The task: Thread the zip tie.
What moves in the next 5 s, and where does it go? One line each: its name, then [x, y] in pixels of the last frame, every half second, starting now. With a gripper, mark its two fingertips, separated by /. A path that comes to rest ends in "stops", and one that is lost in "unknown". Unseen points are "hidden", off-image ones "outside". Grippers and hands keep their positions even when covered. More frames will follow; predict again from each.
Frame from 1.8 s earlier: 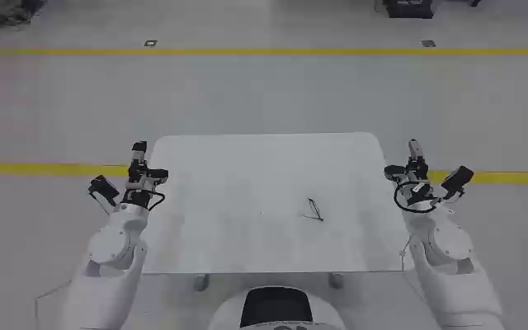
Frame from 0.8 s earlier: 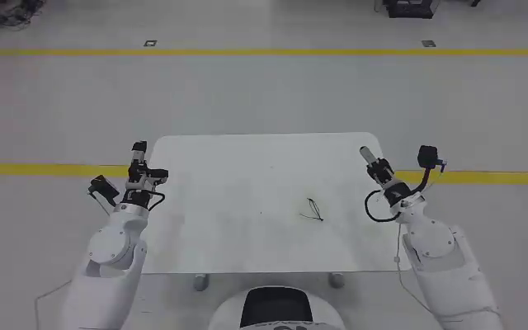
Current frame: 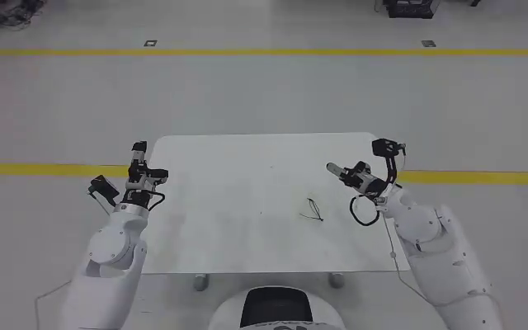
robot's right gripper: [327, 165]/[356, 169] [302, 185]/[341, 177] [302, 190]/[340, 179] [297, 204]/[335, 188] [298, 205]/[336, 189] [300, 207]/[337, 192] [301, 209]/[339, 195] [297, 210]/[332, 194] [298, 210]/[334, 194] [303, 208]/[330, 197] [307, 207]/[324, 201]

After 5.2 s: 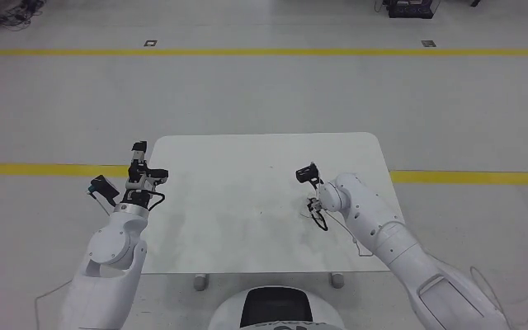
robot's right gripper: [308, 208]/[322, 202] [310, 209]/[321, 205] [310, 210]/[320, 207] [312, 211]/[318, 209] stops

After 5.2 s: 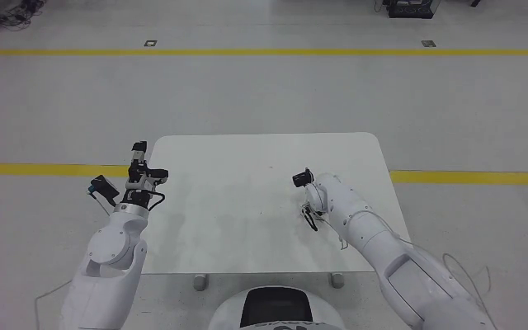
black zip tie: [314, 209] [312, 206] [317, 199] [317, 199] [314, 201] [312, 202] [307, 196] [307, 192] [310, 186] stops
robot's left gripper: [160, 171]/[140, 143] [160, 171]/[140, 143] [160, 171]/[140, 143] [160, 171]/[140, 143] [160, 171]/[140, 143] [160, 171]/[140, 143] [160, 171]/[140, 143] [172, 163]/[160, 141] [186, 169]/[191, 157] [236, 187]/[262, 203] [249, 191]/[282, 223]
robot's right gripper: [315, 210]/[315, 210] [314, 204]/[314, 204] [319, 198]/[320, 198] [316, 199]/[317, 198] [311, 200]/[312, 200] [311, 202]/[311, 202] [306, 193]/[306, 193] [306, 190]/[306, 190] [310, 186]/[310, 186] stops

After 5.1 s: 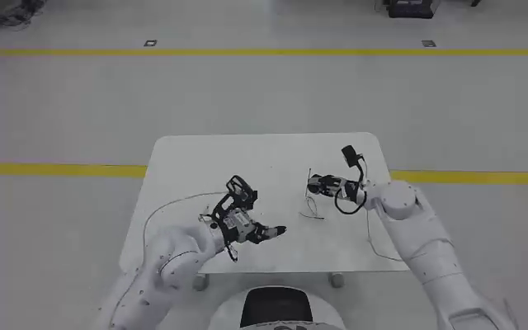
black zip tie: [308, 183] [307, 181] [305, 182] [302, 184] [300, 183] [299, 182] [296, 181] [294, 182] stops
robot's left gripper: [253, 195]/[285, 232] [258, 193]/[287, 237] [277, 195]/[296, 244] [283, 178]/[299, 226] [284, 173]/[296, 221] [284, 169]/[290, 215] [286, 171]/[293, 217] [288, 170]/[295, 216] [291, 177]/[295, 206] [292, 184]/[294, 197] [292, 189]/[293, 192]
robot's right gripper: [307, 181]/[307, 181] [306, 180]/[306, 180] [305, 181]/[305, 181] [301, 183]/[301, 183] [300, 182]/[300, 183] [300, 181]/[300, 181] [296, 179]/[296, 179] [293, 180]/[293, 181] stops

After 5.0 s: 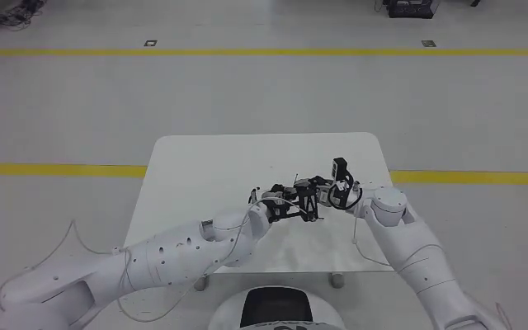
black zip tie: [293, 185] [292, 186] [290, 188] [287, 194] [286, 196] [285, 198] [289, 198] [292, 197] [295, 198] [297, 202] [298, 204]
robot's left gripper: [292, 189]/[293, 192] [292, 188]/[292, 191] [291, 190]/[291, 190] [293, 191]/[293, 191] [287, 194]/[287, 195] [283, 198]/[283, 199] [282, 197]/[283, 197] [284, 196]/[284, 196] [283, 197]/[283, 197] [284, 200]/[284, 200] [287, 206]/[287, 206]
robot's right gripper: [294, 183]/[294, 183] [293, 184]/[293, 185] [293, 183]/[293, 188] [302, 166]/[302, 200] [309, 165]/[307, 198] [317, 170]/[316, 199] [327, 177]/[319, 203] [332, 185]/[319, 210] [327, 189]/[314, 213] stops

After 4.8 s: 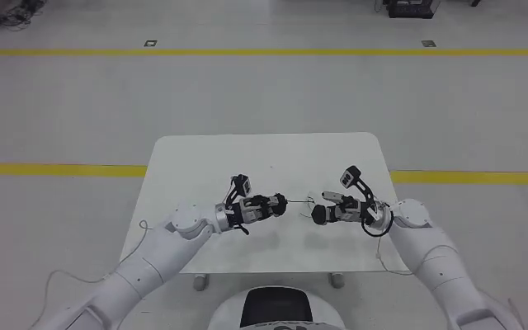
black zip tie: [298, 201] [299, 209] [299, 209] [299, 209] [299, 209] [299, 209] [299, 209] [299, 209] [299, 209] [299, 213] [299, 214]
robot's left gripper: [286, 201]/[286, 200] [287, 207]/[287, 207] [287, 207]/[287, 207] [287, 207]/[287, 207] [287, 207]/[287, 207] [287, 207]/[287, 207] [287, 207]/[287, 207] [287, 211]/[287, 204] [281, 223]/[281, 192] [288, 227]/[292, 198] [290, 231]/[298, 203]
robot's right gripper: [325, 193]/[312, 216] [327, 193]/[313, 215] [316, 203]/[312, 210] [313, 206]/[312, 209] [312, 207]/[312, 208] [311, 208]/[311, 209] [311, 208]/[311, 208] [311, 208]/[311, 208] [313, 207]/[313, 207] [312, 213]/[312, 214] [313, 214]/[313, 214]

